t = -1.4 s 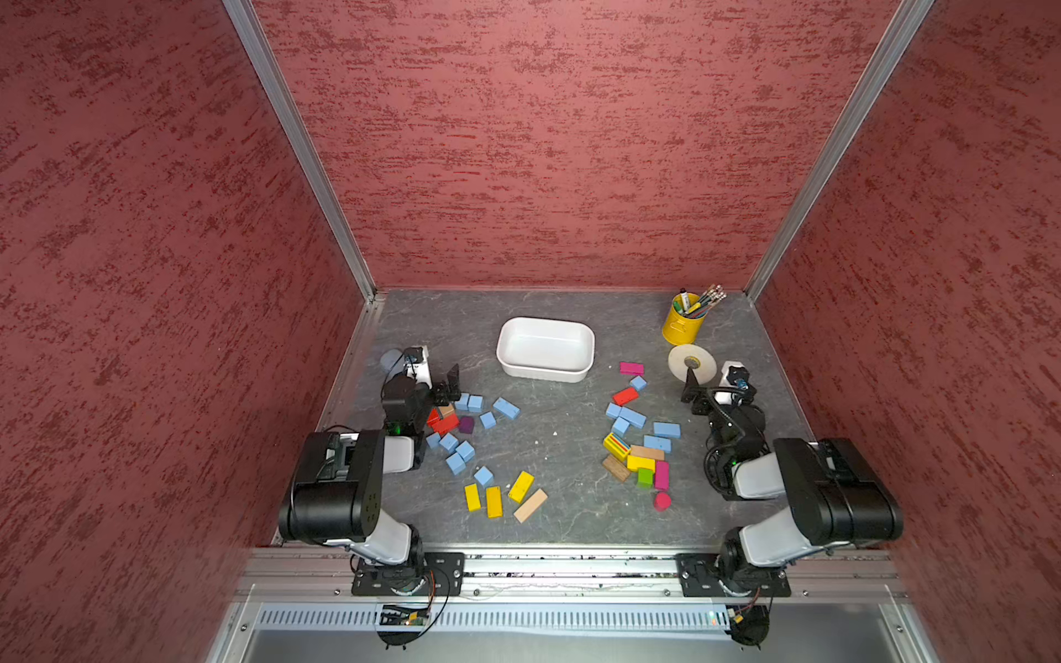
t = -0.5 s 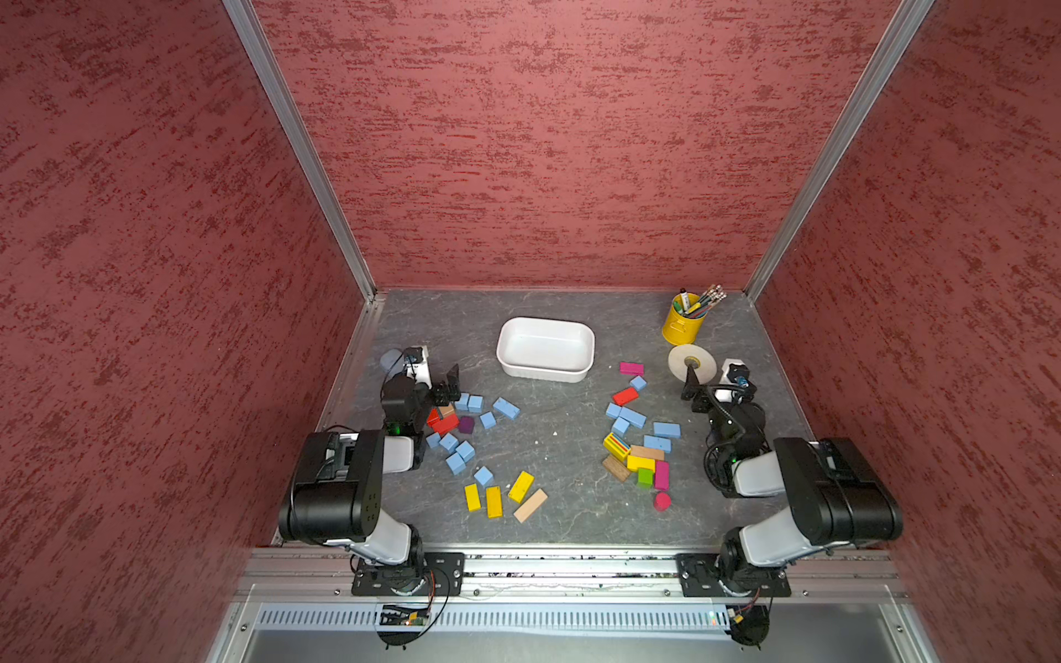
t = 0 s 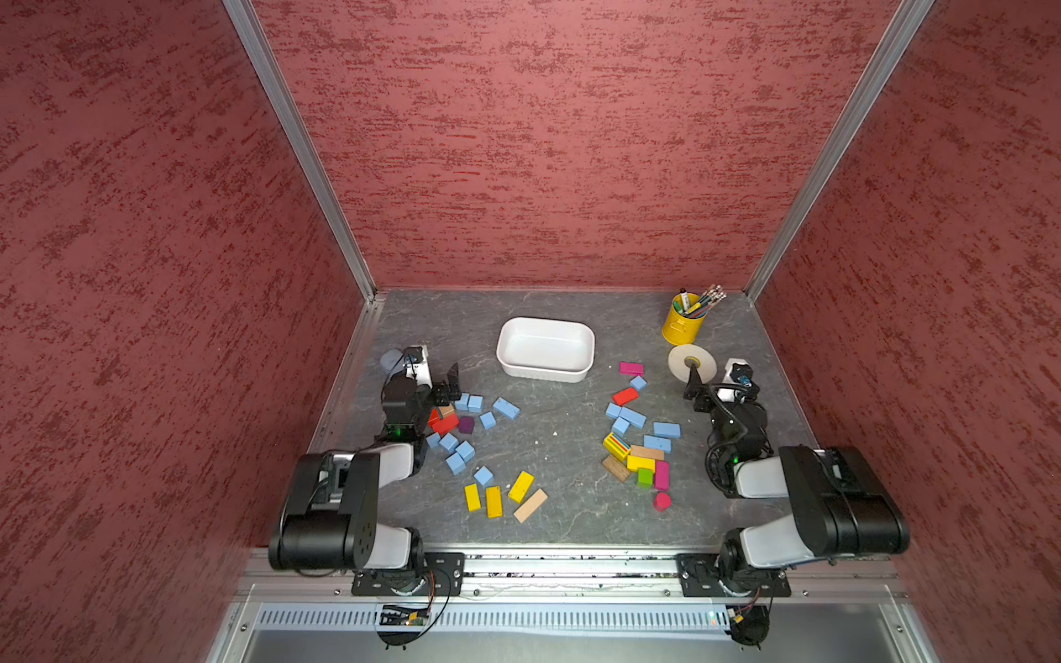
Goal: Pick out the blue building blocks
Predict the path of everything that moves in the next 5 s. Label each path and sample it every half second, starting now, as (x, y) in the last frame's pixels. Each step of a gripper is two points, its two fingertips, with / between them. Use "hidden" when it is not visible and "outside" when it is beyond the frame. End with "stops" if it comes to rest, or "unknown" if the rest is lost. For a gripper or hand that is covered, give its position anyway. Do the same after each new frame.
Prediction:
robot's left gripper: (417, 366)/(456, 365) (392, 348)/(435, 337) (418, 369)/(456, 357) (446, 406)/(484, 407) stops
robot's right gripper: (695, 365)/(737, 370) (716, 343)/(760, 352) (702, 355)/(734, 369) (670, 370)/(704, 383) (650, 373)/(685, 378) (639, 384)/(670, 384) (636, 385)/(661, 383) (635, 384)/(656, 382) (634, 385)/(651, 383) stops

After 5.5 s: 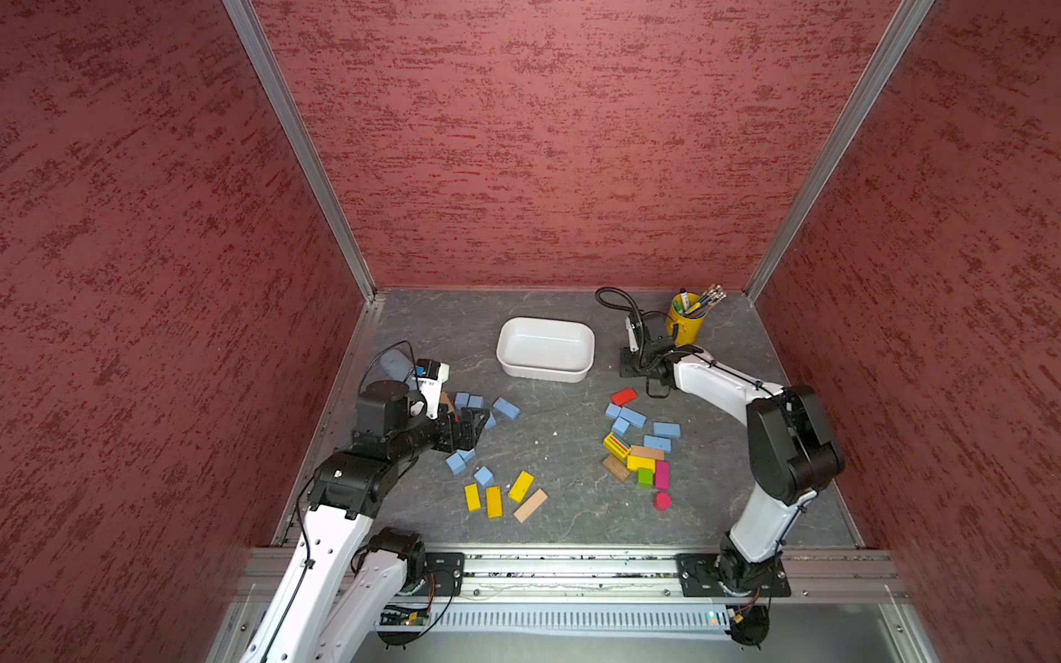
robot's right gripper: (622, 361)/(632, 360) (578, 333)/(588, 331) (533, 335)/(543, 332) (516, 340)/(525, 338) (519, 344)/(528, 342) (515, 346)/(531, 342) (519, 312)/(540, 308) (554, 320)/(580, 315) (585, 370)/(620, 365) (600, 406)/(635, 409) (611, 416)/(638, 425)

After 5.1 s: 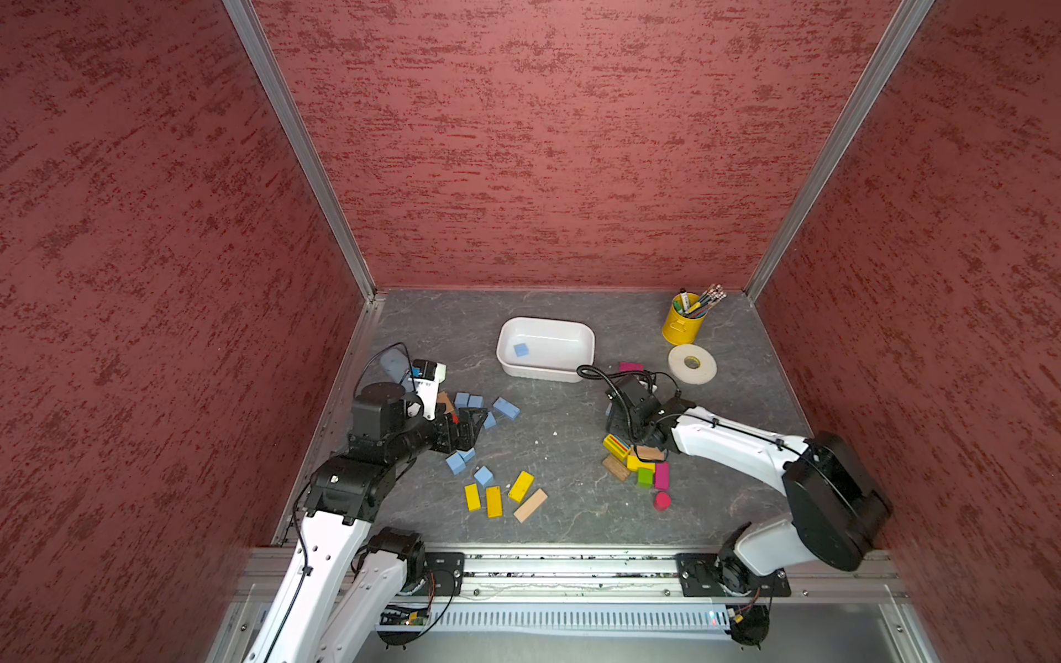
robot's left gripper: (447, 406)/(486, 412) (447, 406)/(486, 412) (447, 406)/(486, 412) (447, 406)/(486, 412) (447, 406)/(486, 412) (447, 407)/(486, 411) (448, 408)/(487, 411) (446, 411)/(482, 402) (448, 403)/(483, 389) (444, 395)/(481, 377) (459, 395)/(494, 371)
robot's right gripper: (611, 419)/(637, 427) (611, 421)/(629, 427) (615, 423)/(627, 427) (610, 410)/(622, 413) (586, 360)/(598, 363) (562, 342)/(574, 343) (562, 340)/(573, 340) (577, 335)/(587, 336) (564, 327)/(585, 329) (557, 294)/(593, 298) (574, 340)/(609, 338)

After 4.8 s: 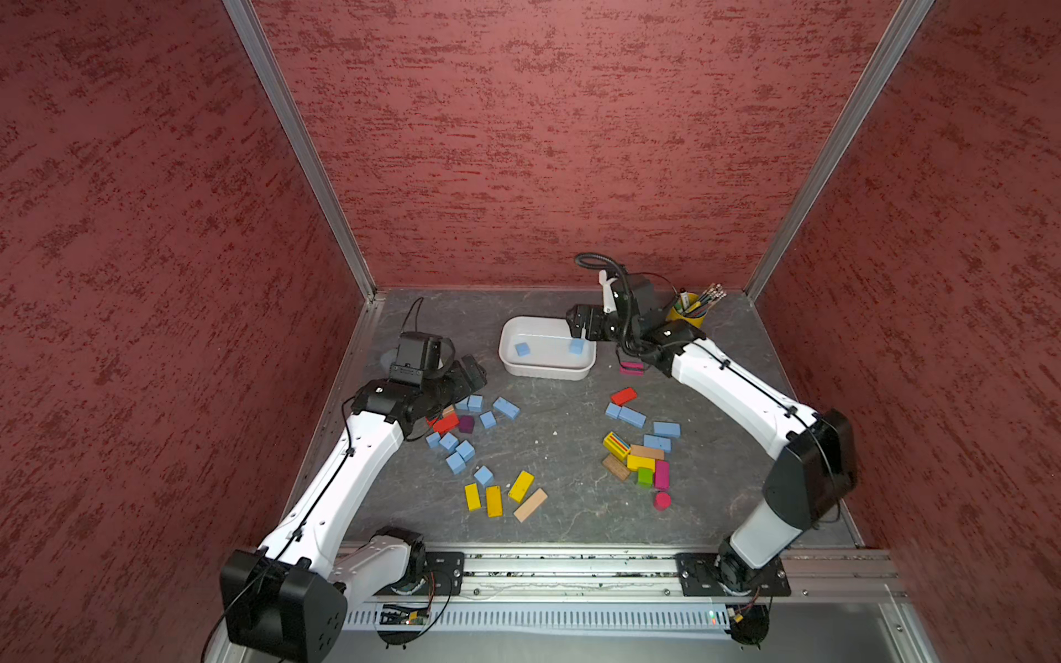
light blue cube: (476, 403) (476, 403) (476, 403) (475, 406) (475, 407) (479, 403) (484, 398) (499, 384) (520, 364) (542, 344) (558, 339)
robot's left gripper: (449, 396)/(484, 373) (465, 399)/(500, 379) (471, 404)/(500, 395) (466, 405)/(494, 399) (468, 403)/(492, 398) (474, 401)/(489, 398) (477, 400)/(489, 398) (491, 355)/(503, 353) (525, 324)/(537, 324) (542, 327)/(553, 326) (553, 332)/(563, 332)
robot's right gripper: (568, 315)/(604, 316) (581, 348)/(616, 346) (583, 351)/(618, 349) (586, 353)/(621, 351) (587, 355)/(623, 354) (588, 358)/(623, 357) (590, 358)/(626, 357) (599, 354)/(636, 354) (607, 349)/(645, 350) (612, 350)/(650, 352) (614, 353)/(653, 355)

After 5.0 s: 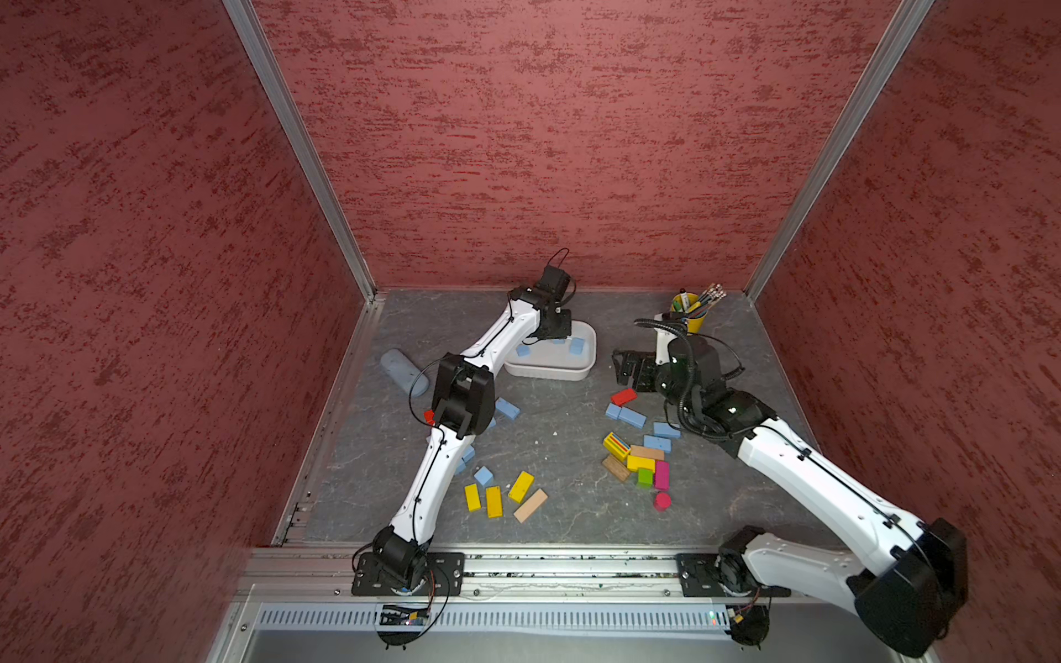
robot's left gripper: (554, 332)/(564, 332) (556, 336)/(575, 334) (552, 315)/(584, 314) (515, 321)/(557, 322) (465, 367)/(507, 364) (454, 394)/(496, 392) (448, 400)/(487, 398) (451, 399)/(482, 397) (452, 400)/(474, 397) stops

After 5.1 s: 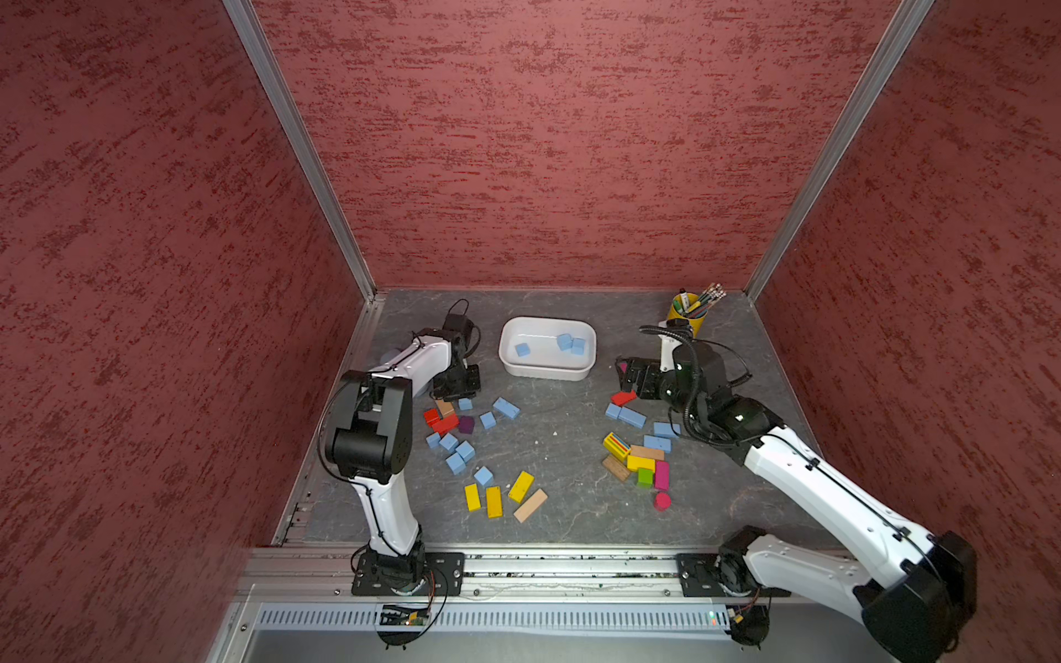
light blue cube: (464, 403) (467, 401) (496, 365) (532, 331) (554, 341) (534, 351) stops
robot's left gripper: (459, 399)/(470, 397) (461, 398)/(473, 395) (490, 361)/(500, 359) (525, 326)/(536, 324) (541, 329)/(550, 327) (543, 328)/(553, 325) (533, 337)/(551, 334) (533, 345)/(552, 346) (528, 346)/(546, 349) (531, 352)/(543, 354) (540, 346)/(548, 347)

